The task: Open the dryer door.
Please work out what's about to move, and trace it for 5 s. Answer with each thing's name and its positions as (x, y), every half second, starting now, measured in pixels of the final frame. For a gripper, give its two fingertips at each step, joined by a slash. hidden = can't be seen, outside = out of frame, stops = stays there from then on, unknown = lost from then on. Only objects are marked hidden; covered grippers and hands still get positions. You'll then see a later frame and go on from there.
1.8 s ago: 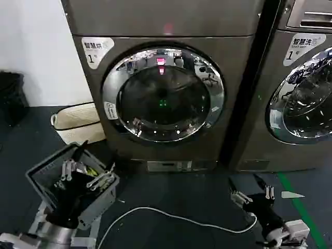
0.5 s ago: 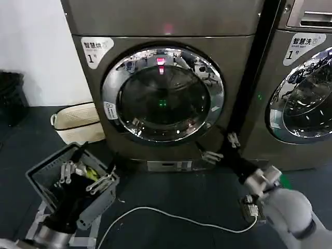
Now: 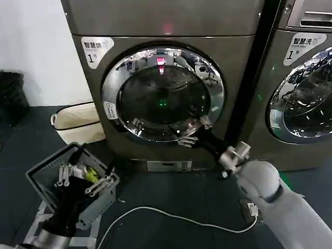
round chrome-rimmed dryer door: (163, 95) (163, 95) (163, 95) (163, 95) (163, 95) (163, 95) (163, 95) (162, 96) (160, 99) (158, 104) (164, 113)
left gripper: (86, 143)/(116, 155) (85, 144)/(116, 156) (84, 145)/(115, 157) (79, 148)/(112, 158) (79, 149)/(112, 159) (77, 150)/(110, 160) (76, 151)/(109, 162) (75, 151)/(107, 162) (67, 152)/(101, 161) (59, 152)/(93, 158) (62, 147)/(95, 155)
right gripper: (168, 127)/(188, 111) (149, 121)/(170, 104) (135, 118)/(156, 102) (125, 118)/(145, 102) (114, 116)/(134, 99) (110, 112)/(128, 97) (107, 110)/(123, 96) (100, 115)/(115, 100) (96, 125)/(110, 106) (98, 138)/(111, 114) (120, 155)/(128, 126)

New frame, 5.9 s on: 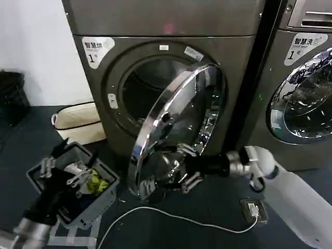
round chrome-rimmed dryer door: (175, 129) (182, 134) (187, 139) (201, 144) (245, 153) (275, 147) (282, 139) (284, 131) (287, 122) stops
left gripper: (68, 137)/(98, 150) (94, 132)/(119, 145) (124, 129)/(147, 146) (168, 125)/(190, 149) (209, 124)/(228, 148) (250, 125)/(270, 151) (260, 124)/(281, 149) (263, 122)/(284, 145) (267, 120)/(288, 142) (273, 128)/(292, 155) (212, 145)/(222, 171)
right gripper: (158, 186)/(157, 149) (199, 181)/(203, 147) (283, 153)/(320, 142) outside outside outside outside outside outside outside outside

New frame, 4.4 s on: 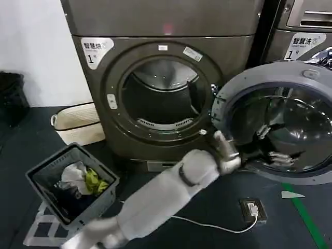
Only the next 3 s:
left gripper: (285, 125)/(305, 151) (225, 142)/(238, 170) (157, 155)/(157, 176) (110, 171)/(102, 179) (103, 170)/(95, 179) (96, 169)/(89, 178) (89, 169)/(83, 178)

